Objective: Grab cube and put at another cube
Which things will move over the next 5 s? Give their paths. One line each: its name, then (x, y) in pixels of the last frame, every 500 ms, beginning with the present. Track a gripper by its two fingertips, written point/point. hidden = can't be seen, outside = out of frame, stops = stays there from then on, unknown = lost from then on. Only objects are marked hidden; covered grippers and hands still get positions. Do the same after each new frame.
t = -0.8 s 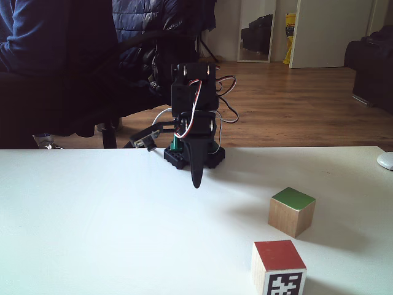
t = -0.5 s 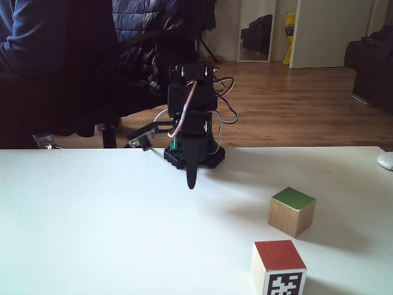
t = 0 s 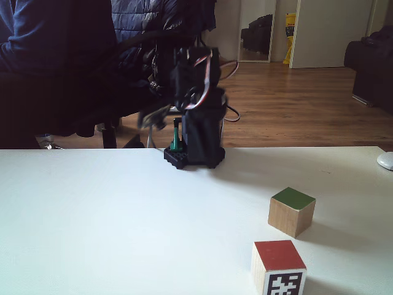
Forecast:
wooden cube with green top: (292, 211) (292, 211) (292, 211) (292, 211) (292, 211) (291, 211) (298, 201) (309, 184) (302, 185) (294, 205) (286, 221)
gripper: (208, 171)/(212, 167) (238, 160)/(263, 164) (268, 169)/(309, 185) (274, 183)/(318, 205) (273, 199)/(315, 226) (278, 202)/(306, 220) (283, 201)/(307, 216) (315, 166)/(343, 175) (282, 183)/(305, 195) (278, 201)/(301, 217) (284, 214)/(306, 230)

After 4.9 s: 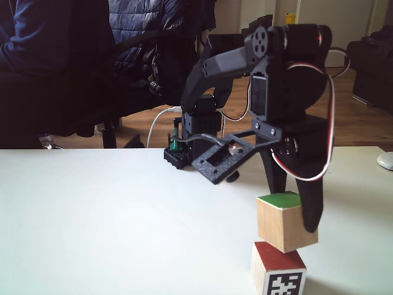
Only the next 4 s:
wooden cube with green top: (287, 220) (283, 224) (278, 228) (278, 231) stops
gripper: (282, 212)/(305, 229) (285, 215)/(307, 232) (276, 217)/(297, 235) (274, 221)/(294, 240) (276, 222)/(301, 245) (276, 218)/(309, 250) (292, 110)/(331, 105) (220, 133)/(224, 115) (211, 190)/(211, 190)

